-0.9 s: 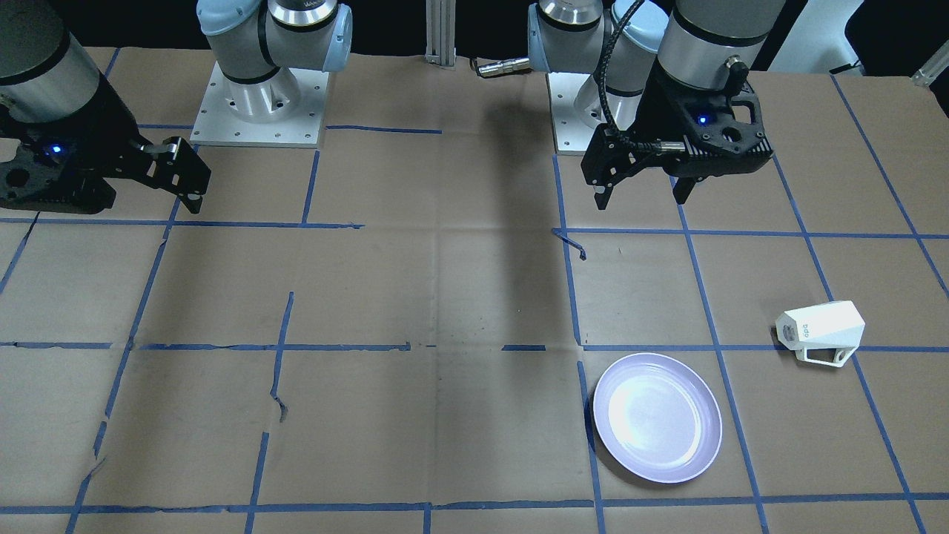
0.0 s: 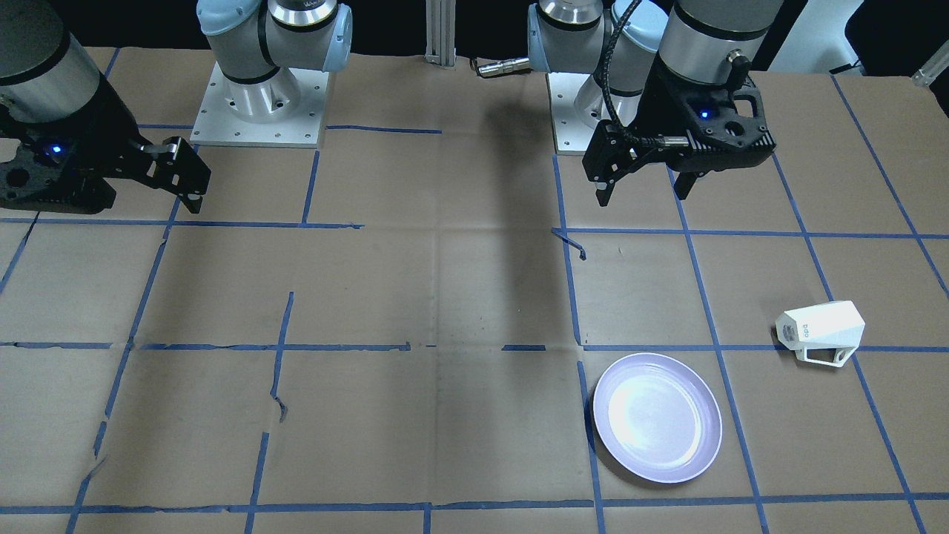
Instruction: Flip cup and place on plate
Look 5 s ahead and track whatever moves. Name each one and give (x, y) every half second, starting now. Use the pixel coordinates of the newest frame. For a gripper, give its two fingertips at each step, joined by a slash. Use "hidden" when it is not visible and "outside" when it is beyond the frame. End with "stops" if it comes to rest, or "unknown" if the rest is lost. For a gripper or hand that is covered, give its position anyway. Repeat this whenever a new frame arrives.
white faceted cup: (821, 331) (821, 331) (821, 331) (821, 331) (821, 331) (821, 331) (821, 331) (821, 331) (822, 331) (824, 328) (851, 297)
robot's left gripper: (676, 197)/(605, 202) (767, 219)/(699, 223) (944, 220)/(880, 216) outside outside (923, 306)/(912, 288) (868, 320)/(875, 300) (841, 327)/(855, 305) (833, 325)/(840, 314) (844, 309)/(845, 308) (883, 271)/(883, 270)

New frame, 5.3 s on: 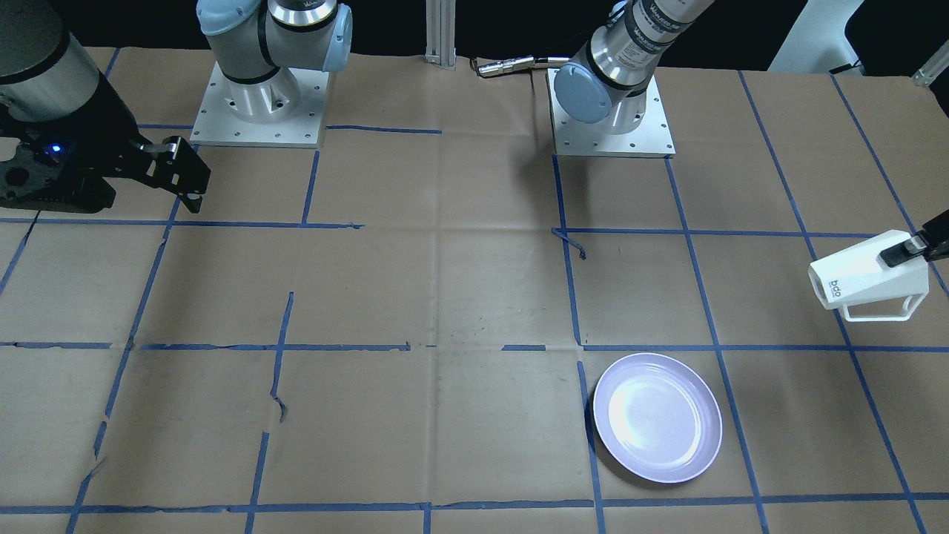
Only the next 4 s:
white faceted cup: (870, 276) (807, 316) (744, 357) (692, 388) (679, 390) (669, 391) stops
robot's left gripper: (881, 265)/(881, 264) (821, 306)/(820, 306) (715, 355)/(712, 355) (658, 378)/(656, 378) (645, 385)/(641, 384) (666, 380)/(630, 378) (701, 336)/(634, 334) (648, 256)/(578, 254) (653, 217)/(582, 215)

